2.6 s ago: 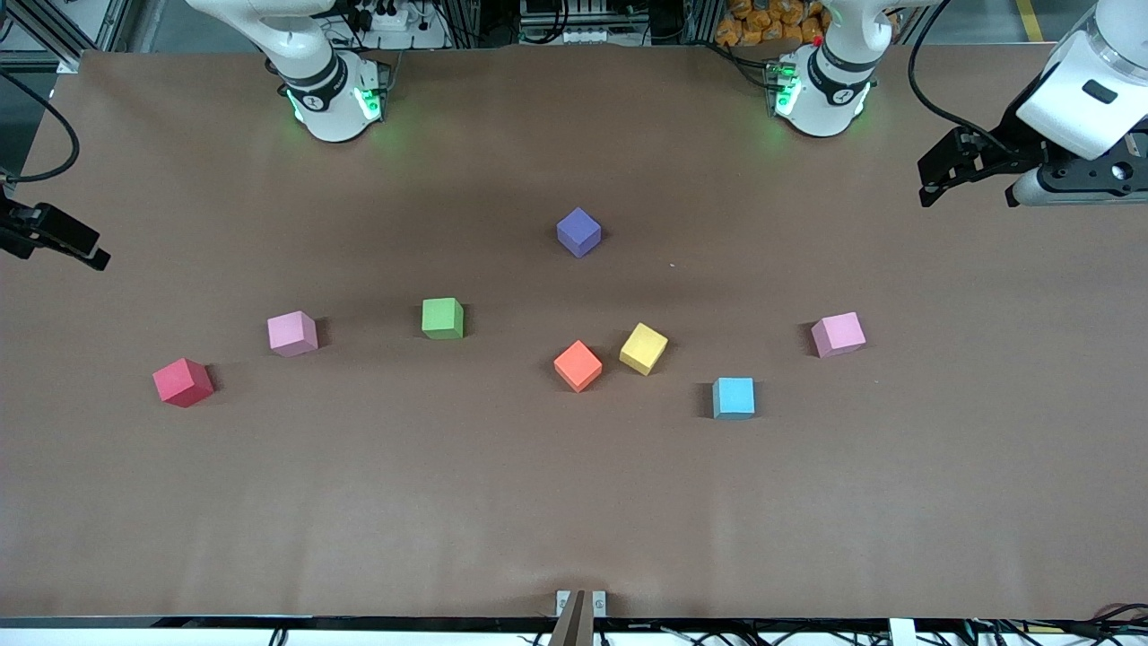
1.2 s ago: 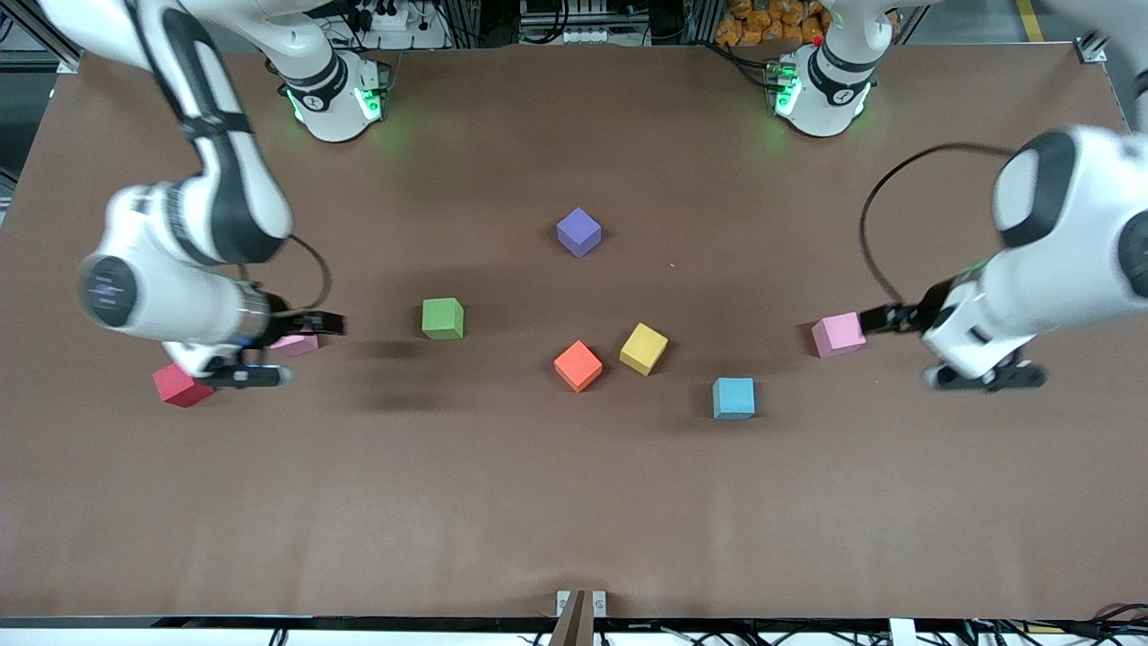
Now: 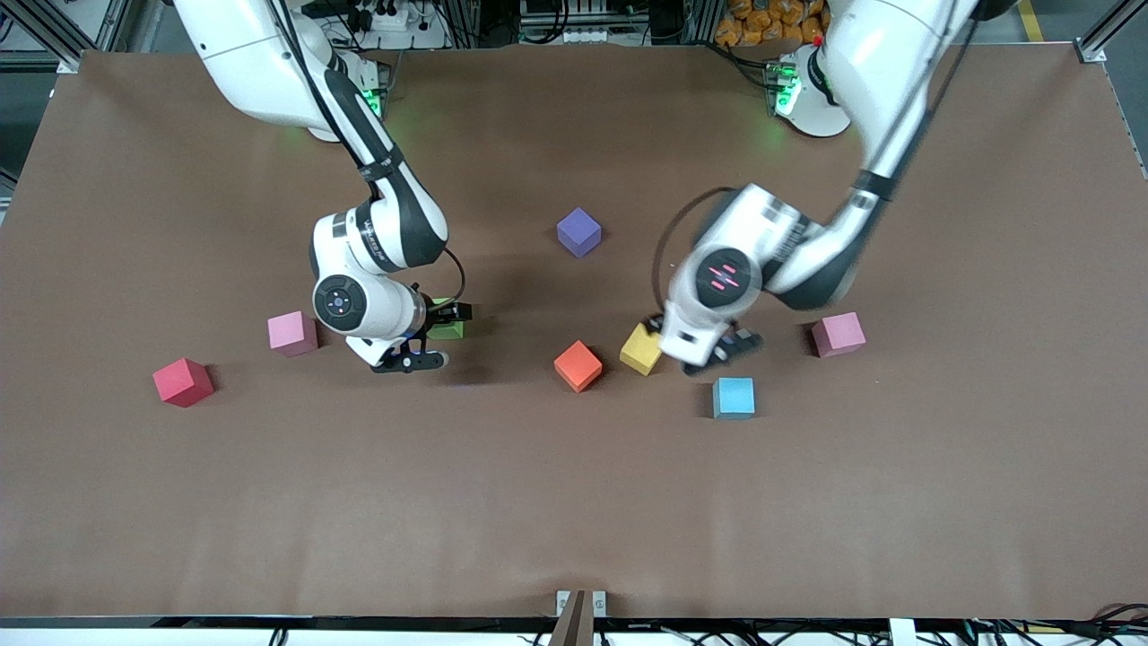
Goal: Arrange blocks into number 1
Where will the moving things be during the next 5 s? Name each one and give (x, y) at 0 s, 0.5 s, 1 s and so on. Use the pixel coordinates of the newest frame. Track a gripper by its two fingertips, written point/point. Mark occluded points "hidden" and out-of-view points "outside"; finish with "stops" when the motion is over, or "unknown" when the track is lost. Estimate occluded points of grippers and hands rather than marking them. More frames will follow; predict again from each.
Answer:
green cube: (441, 318) (435, 303) (428, 289) (444, 269) (477, 242) (499, 218) (500, 210) hidden (500, 210) (500, 210) hidden
robot's left gripper: (659, 326)/(705, 305) (571, 259)/(604, 227) (570, 260)/(602, 227) (566, 250)/(598, 219) (567, 243)/(589, 224) (556, 251)/(583, 244) (536, 251)/(564, 251) (527, 247)/(554, 248) (536, 263)/(564, 262) (526, 268)/(555, 266) (509, 260)/(537, 257)
robot's right gripper: (418, 320)/(463, 315) (428, 317)/(456, 314) (414, 296)/(442, 294) (422, 261)/(450, 257) (477, 225)/(504, 223) (487, 209)/(513, 207) (479, 204)/(521, 201) (464, 195)/(507, 190) (444, 183)/(487, 177) (391, 208)/(438, 199) (321, 261)/(371, 256)

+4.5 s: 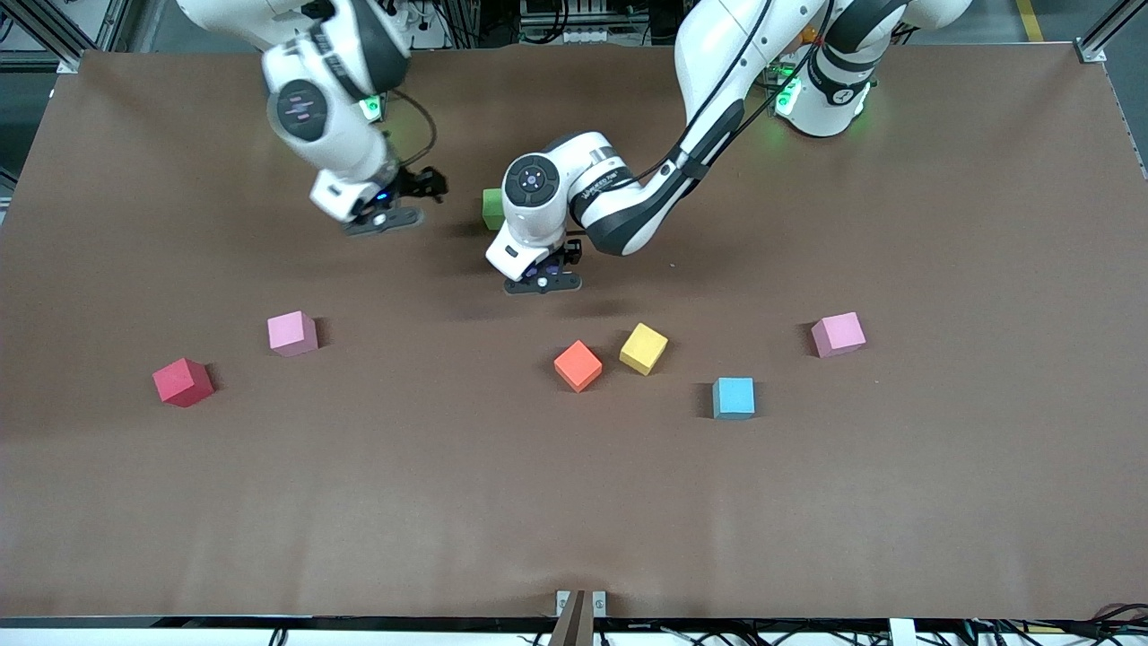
robot's left gripper: (526, 268)/(555, 266) (510, 260)/(538, 257) (493, 256)/(521, 254) (489, 252)/(517, 251) (487, 247)/(514, 245) (488, 245)/(515, 244) (487, 242)/(514, 241) stops
robot's right gripper: (393, 206)/(440, 197) (323, 258)/(373, 253) (262, 334)/(310, 324) (254, 350)/(301, 338) (252, 354)/(297, 340) (263, 354)/(307, 341) (268, 349)/(311, 337) (285, 336)/(314, 328) (287, 342)/(315, 335) stops

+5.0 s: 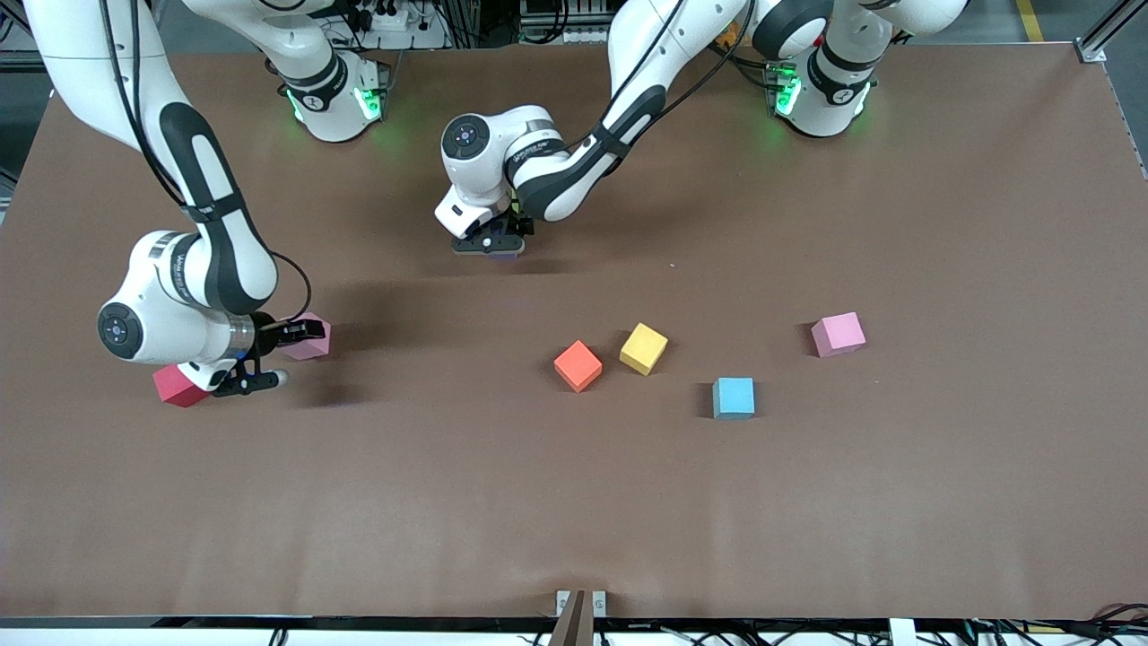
pink cube: (307, 336) (307, 336) (319, 334) (381, 313) (442, 293) (500, 273) (502, 266) (503, 260) stops
yellow cube: (642, 348) (642, 348) (642, 348) (642, 348) (642, 348) (642, 348) (642, 348) (642, 348) (642, 348) hidden (513, 145)
robot's left gripper: (481, 239)/(517, 238) (472, 250)/(516, 247) (511, 293)/(559, 280) (620, 372)/(662, 343) (619, 363)/(652, 328) (623, 361)/(651, 325) (631, 367)/(658, 331) (636, 368)/(657, 342) (627, 339)/(650, 316) (532, 211)/(561, 198) (494, 142)/(524, 140)
robot's right gripper: (295, 338)/(322, 333) (297, 338)/(324, 333) (305, 337)/(332, 333) (379, 324)/(408, 322) (481, 288)/(510, 286) (487, 273)/(515, 271) (491, 258)/(520, 257) (479, 260)/(522, 259) (403, 282)/(448, 276) (279, 326)/(328, 316) (233, 339)/(282, 329)

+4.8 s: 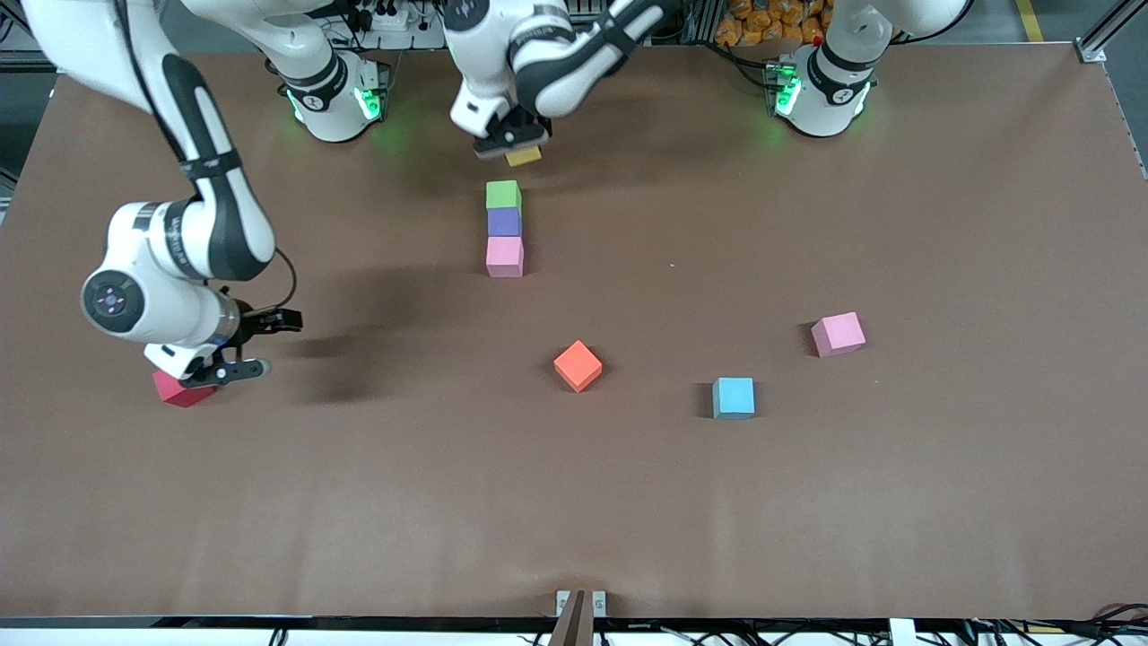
yellow cube: (520, 145) (506, 146) (506, 158) (505, 163) (503, 168) stops
crimson red cube: (183, 382) (183, 382) (183, 382) (184, 383) (185, 383) (187, 384) (194, 384) (202, 384) (229, 380) (344, 358) (415, 339)
robot's left gripper: (507, 154)/(535, 147) (492, 151)/(521, 151) (491, 164)/(519, 165) (490, 179)/(517, 180) (486, 181)/(519, 182) (468, 176)/(511, 177) (487, 227)/(534, 219) (577, 339)/(619, 315) (614, 382)/(653, 351) (728, 415)/(771, 384) (827, 402)/(873, 372)
robot's right gripper: (246, 335)/(296, 326) (201, 359)/(250, 339) (176, 380)/(224, 357) (171, 384)/(219, 361) (155, 397)/(202, 370) (150, 401)/(195, 372) (155, 402)/(200, 374) (172, 393)/(201, 377) (206, 387)/(235, 378) (322, 365)/(350, 362) (430, 342)/(458, 340)

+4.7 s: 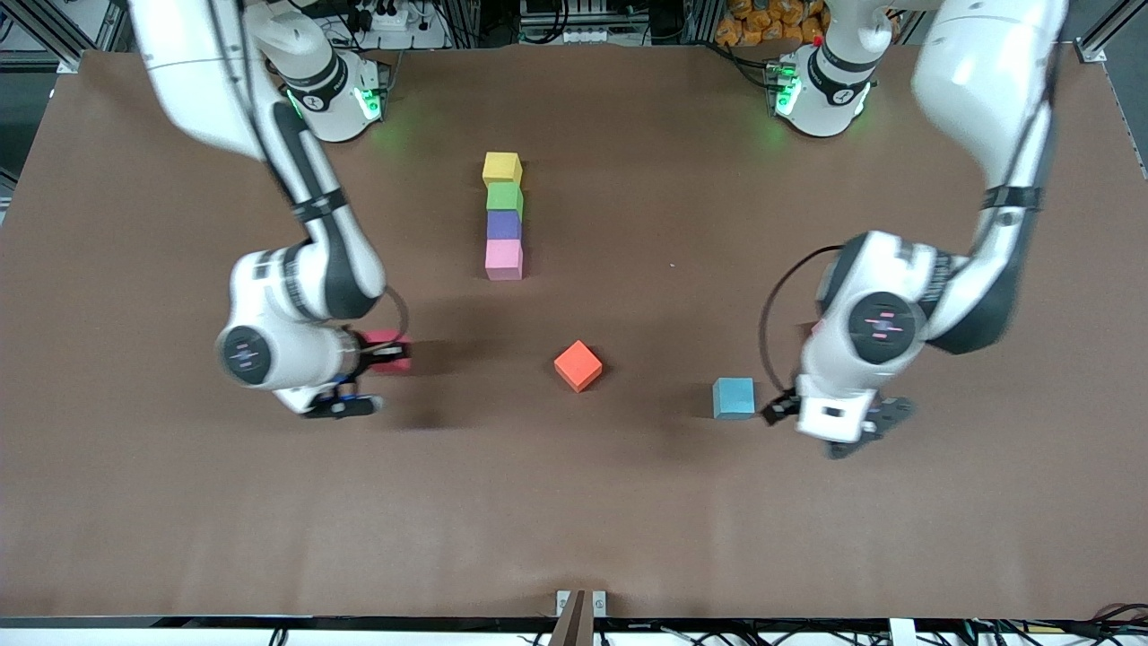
crimson red cube: (384, 350) (432, 333) (481, 315) (504, 301) (504, 289) stops
robot's left gripper: (777, 416)/(822, 386) (844, 384)/(887, 352) (911, 348)/(962, 319) (908, 314)/(969, 295) (926, 268)/(996, 259) (946, 231)/(1022, 233) (959, 233)/(1036, 234) (959, 251)/(1035, 251) stops
robot's right gripper: (373, 355)/(401, 352) (451, 335)/(480, 334) (488, 317)/(516, 315) (489, 301)/(517, 299) (491, 289)/(519, 287) (480, 286)/(525, 282) (428, 288)/(479, 276) (294, 300)/(356, 295) (116, 276)/(177, 285) (54, 240)/(117, 253) (58, 240)/(122, 253)

